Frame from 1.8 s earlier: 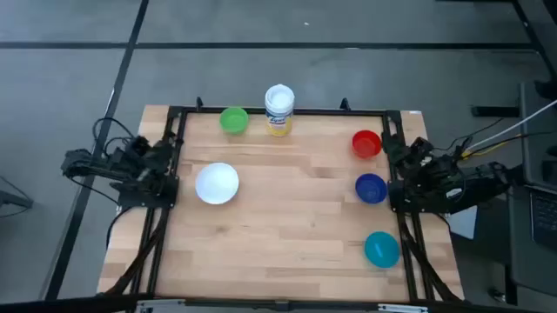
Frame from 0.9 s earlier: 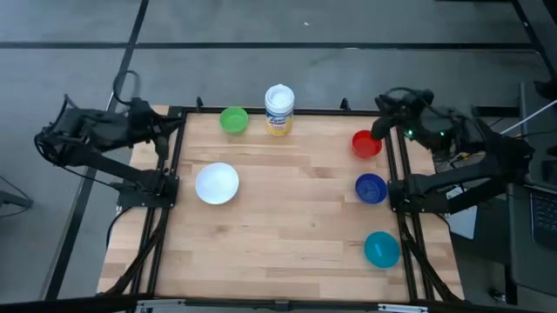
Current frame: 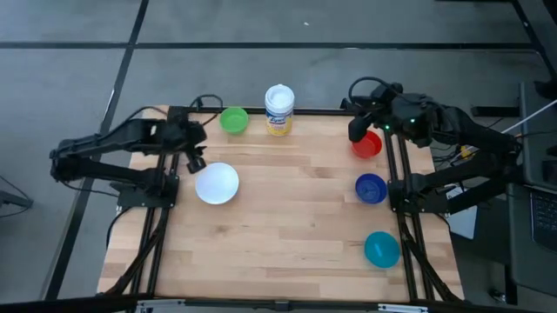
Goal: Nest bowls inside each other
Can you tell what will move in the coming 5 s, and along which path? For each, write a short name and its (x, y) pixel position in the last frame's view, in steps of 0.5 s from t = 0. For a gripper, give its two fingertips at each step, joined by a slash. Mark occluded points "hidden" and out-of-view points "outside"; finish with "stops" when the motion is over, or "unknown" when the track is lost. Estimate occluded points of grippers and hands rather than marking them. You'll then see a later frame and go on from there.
green bowl: (233, 120) (233, 120) (234, 120) (234, 120) (235, 118) (241, 109) (246, 100) (250, 99) (219, 143) (220, 181) (220, 182)
robot's left gripper: (203, 138)/(207, 147) (226, 126)/(228, 134) (231, 131)/(231, 139) (227, 127)/(228, 134) (227, 126)/(228, 132) (233, 136)/(233, 138) (248, 113)/(248, 113) (248, 116)/(248, 116) (219, 163)/(219, 163) (222, 199)/(222, 199) (220, 193)/(220, 193)
robot's right gripper: (345, 104)/(351, 98) (341, 97)/(346, 91) (340, 96)/(347, 90) (339, 97)/(345, 90) (334, 90)/(339, 84) (325, 89)/(330, 83) (327, 81)/(330, 77) stops

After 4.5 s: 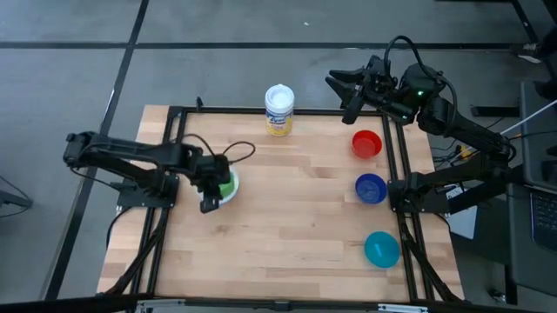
robot's left gripper: (222, 199)/(222, 199) (220, 193)/(220, 193) (221, 191)/(222, 195) (232, 179)/(234, 186) (253, 102)/(256, 111) (240, 75)/(243, 85) (239, 78)/(243, 87) (236, 76)/(238, 85) (233, 73)/(235, 82) stops
robot's right gripper: (325, 79)/(329, 73) (325, 80)/(328, 74) (325, 80)/(328, 74) (324, 80)/(328, 74) (314, 108)/(318, 103) (311, 141)/(316, 135) (342, 141)/(348, 136) (348, 158)/(356, 155) (353, 150)/(361, 147) (351, 144)/(359, 141) (353, 158)/(360, 155)

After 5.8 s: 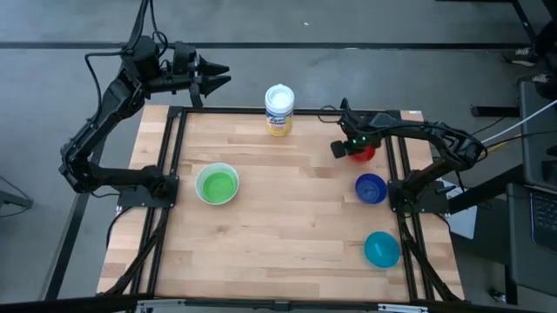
red bowl: (360, 147) (326, 133) (310, 132) (293, 131) (280, 130) (283, 129) (287, 129) (286, 128) (284, 127) (282, 130) (276, 126)
robot's left gripper: (229, 70)/(231, 78) (229, 69)/(230, 78) (231, 81)/(229, 89) (237, 92)/(230, 97) (253, 107)/(245, 111) (264, 109)/(254, 115) (276, 113)/(266, 118) (271, 112)/(260, 118) (267, 116)/(255, 123) (267, 130)/(255, 136) (257, 137)/(256, 137)
robot's right gripper: (347, 153)/(347, 153) (315, 137)/(315, 137) (284, 123)/(284, 123) (290, 130)/(290, 130) (299, 138)/(299, 138) (302, 139)/(302, 139) (307, 139)/(307, 139) (303, 140)/(303, 140) (304, 136)/(304, 136) (303, 137)/(303, 137) (306, 128)/(299, 125)

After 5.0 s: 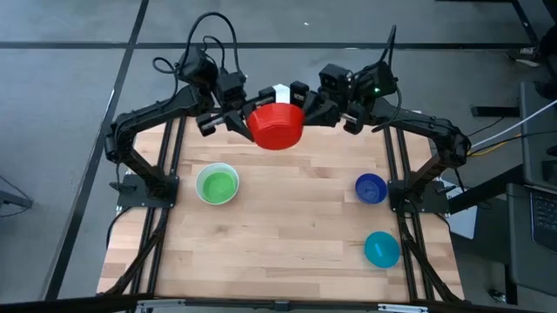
red bowl: (276, 126) (267, 123) (264, 100) (260, 82) (232, 122) (224, 160) (222, 167) (219, 175) (218, 181) stops
robot's left gripper: (257, 137)/(256, 137) (248, 142)/(247, 142) (256, 119)/(256, 119) (262, 96)/(262, 96) (234, 137)/(234, 137) (223, 179)/(223, 179) (224, 190)/(224, 190) (223, 199)/(223, 199) (223, 199)/(223, 200) (223, 201)/(225, 206) (218, 194)/(219, 195)
robot's right gripper: (306, 128)/(299, 125) (319, 109)/(302, 100) (296, 97)/(292, 94) (298, 118)/(299, 116) (294, 131)/(295, 128) (292, 137)/(294, 132) stops

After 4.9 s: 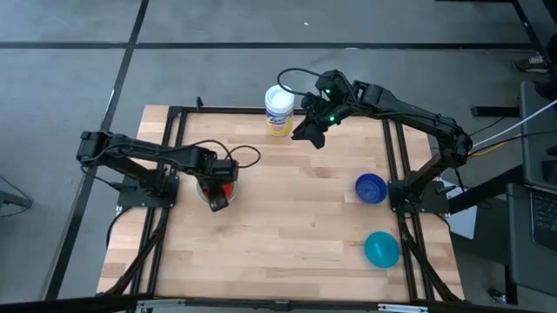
red bowl: (217, 183) (215, 181) (209, 179) (209, 180) (205, 176) stops
robot's left gripper: (219, 194)/(220, 199) (222, 194)/(223, 197) (215, 194)/(215, 195) (218, 189)/(220, 196) (210, 180)/(211, 184) (261, 161)/(263, 164) (285, 154)/(285, 157) (282, 148)/(282, 151) (261, 132)/(260, 136) (255, 131)/(255, 134) (255, 132)/(255, 135)
robot's right gripper: (292, 139)/(293, 134) (292, 140)/(293, 135) (292, 139)/(293, 134) (293, 136)/(294, 131) (294, 135)/(294, 131) (293, 136)/(294, 131) (313, 170)/(316, 165) (339, 197)/(347, 193) (352, 197)/(360, 195) (356, 202)/(363, 200) (356, 201)/(362, 200)

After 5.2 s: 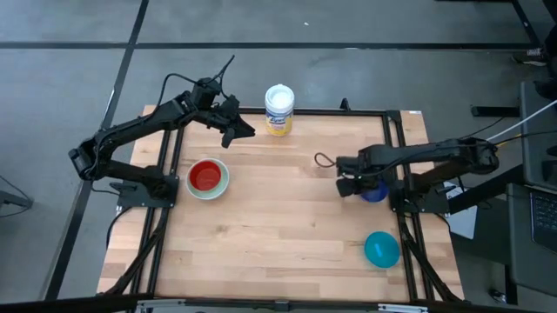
dark blue bowl: (372, 187) (372, 187) (372, 187) (328, 167) (292, 117) (268, 93) (264, 78) (266, 76) stops
robot's left gripper: (255, 131)/(255, 135) (255, 131)/(255, 135) (255, 133)/(255, 136) (255, 130)/(255, 133) (254, 110)/(253, 113) (252, 84)/(247, 86) (244, 80)/(238, 82) (248, 78)/(241, 80) (251, 81)/(244, 83) (246, 87)/(245, 88) (243, 86)/(243, 86)
robot's right gripper: (358, 194)/(364, 192) (356, 187)/(363, 186) (354, 191)/(360, 190) (321, 172)/(321, 172) (295, 115)/(295, 115) (288, 102)/(288, 102) (282, 91)/(282, 91) (285, 90)/(284, 90) (286, 90)/(286, 90) (288, 93)/(287, 93) (289, 96)/(276, 88)

